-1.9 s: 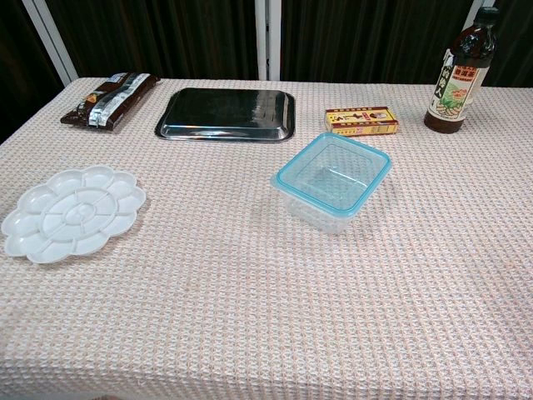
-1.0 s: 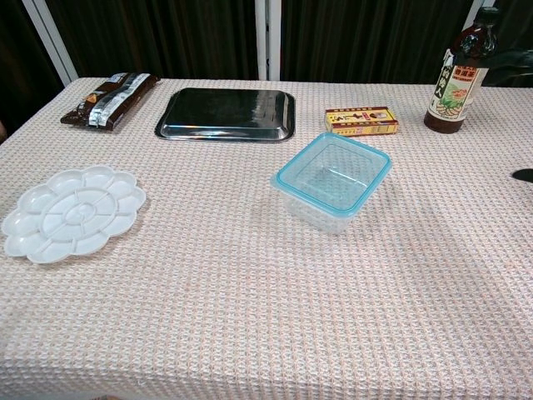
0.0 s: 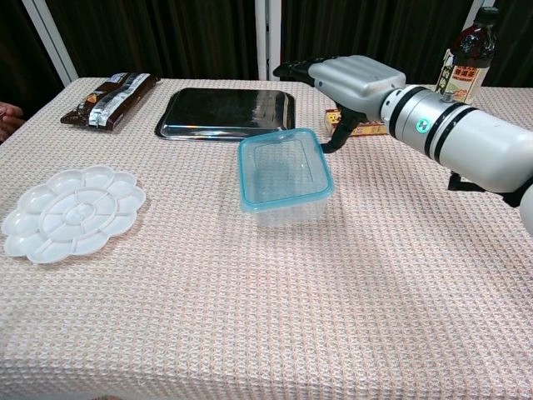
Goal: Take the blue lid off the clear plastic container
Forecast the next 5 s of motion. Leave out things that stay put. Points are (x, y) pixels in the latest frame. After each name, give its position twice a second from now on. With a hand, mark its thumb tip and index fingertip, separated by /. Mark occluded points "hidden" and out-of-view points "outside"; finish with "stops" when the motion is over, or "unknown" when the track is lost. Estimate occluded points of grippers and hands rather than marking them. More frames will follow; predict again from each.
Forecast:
blue plastic lid: (284, 169) (288, 171) (290, 172) (296, 172) (320, 172) (320, 172) (320, 172) (320, 172) (320, 172) (320, 170) (299, 172)
clear plastic container: (285, 180) (288, 182) (290, 182) (296, 182) (319, 182) (319, 182) (319, 182) (319, 182) (319, 182) (319, 180) (299, 182)
left robot hand: outside outside outside outside outside (40, 196)/(106, 89) (153, 204)/(230, 111) (258, 204)/(335, 133) (282, 198)/(349, 140) (285, 197)/(341, 143) (267, 203)/(312, 146)
right robot hand: (319, 148)/(274, 73) (307, 169)/(270, 128) (269, 208)/(242, 184) (279, 233)/(257, 210) (369, 233)/(343, 207) (413, 205)/(384, 169) (478, 143)/(445, 95) outside outside outside (405, 227)/(389, 188)
human hand: (20, 112)/(24, 123) (20, 113)/(23, 124) (16, 114)/(22, 125) (12, 116)/(20, 126) (6, 122)/(11, 133) (5, 126)/(9, 135) outside (8, 123)/(12, 133) (9, 124)/(14, 132) stops

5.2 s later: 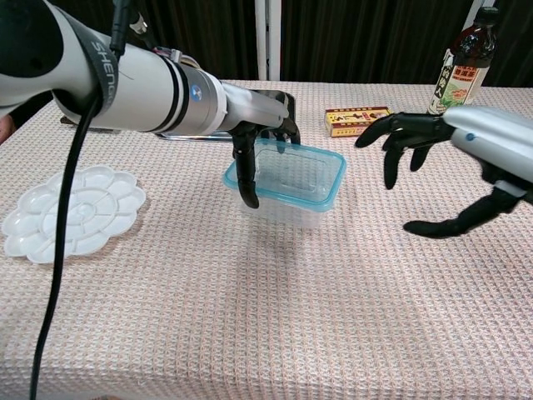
blue plastic lid: (286, 173) (280, 172) (280, 174) (279, 173) (276, 169) (276, 166) (277, 165) (276, 164) (276, 163) (277, 160) (296, 139)
clear plastic container: (286, 184) (280, 182) (279, 185) (278, 184) (276, 182) (276, 181) (276, 182) (275, 184) stops
left robot hand: (256, 207)/(297, 148) (254, 207)/(290, 146) (255, 210)/(289, 149) (253, 210)/(287, 148) (251, 210)/(286, 149) (252, 211)/(286, 149) (252, 211)/(285, 149) (250, 213)/(285, 151) (250, 215)/(287, 154) (246, 213)/(287, 148) (226, 193)/(264, 122)
right robot hand: (405, 227)/(389, 188) (332, 223)/(317, 185) (315, 219)/(306, 187) (309, 215)/(301, 183) (307, 205)/(304, 171) (309, 195)/(309, 162) (309, 189)/(309, 157) (305, 182)/(306, 153) (303, 173)/(305, 149) (299, 174)/(306, 157) (315, 158)/(339, 154)

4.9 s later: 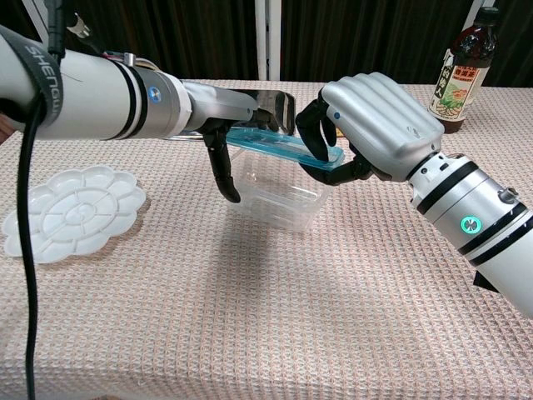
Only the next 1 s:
blue plastic lid: (281, 145) (352, 117) (418, 152)
left robot hand: (238, 201)/(277, 132) (176, 160)/(211, 83) (80, 143)/(106, 53)
right robot hand: (301, 164)/(324, 160) (373, 134)/(399, 131) (435, 166)/(424, 114)

